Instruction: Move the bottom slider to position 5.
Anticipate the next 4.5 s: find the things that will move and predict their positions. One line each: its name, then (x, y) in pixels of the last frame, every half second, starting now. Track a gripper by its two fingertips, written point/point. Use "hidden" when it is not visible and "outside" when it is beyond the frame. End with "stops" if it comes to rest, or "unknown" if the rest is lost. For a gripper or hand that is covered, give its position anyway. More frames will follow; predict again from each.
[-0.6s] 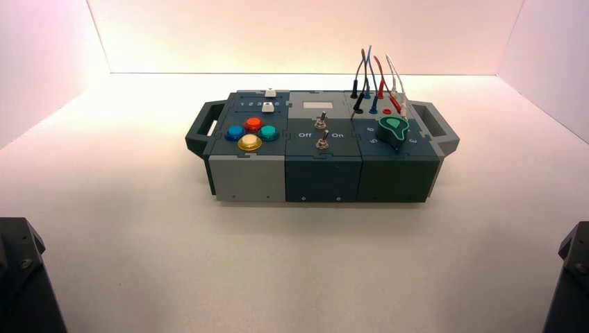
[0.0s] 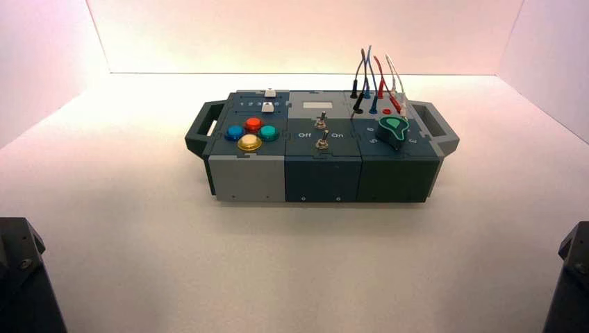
robot's left gripper: outside outside (212, 46)/(212, 46) (257, 90)/(257, 90) (263, 94)/(263, 94) (250, 92)/(250, 92) (263, 96)/(263, 96) (263, 100)/(263, 100) (270, 99)/(270, 99) (261, 95)/(261, 95)
robot's right gripper: outside outside outside (490, 18)/(491, 18) (491, 18)/(491, 18) (491, 17)/(491, 17) (492, 15)/(493, 15) (495, 8)/(496, 8) stops

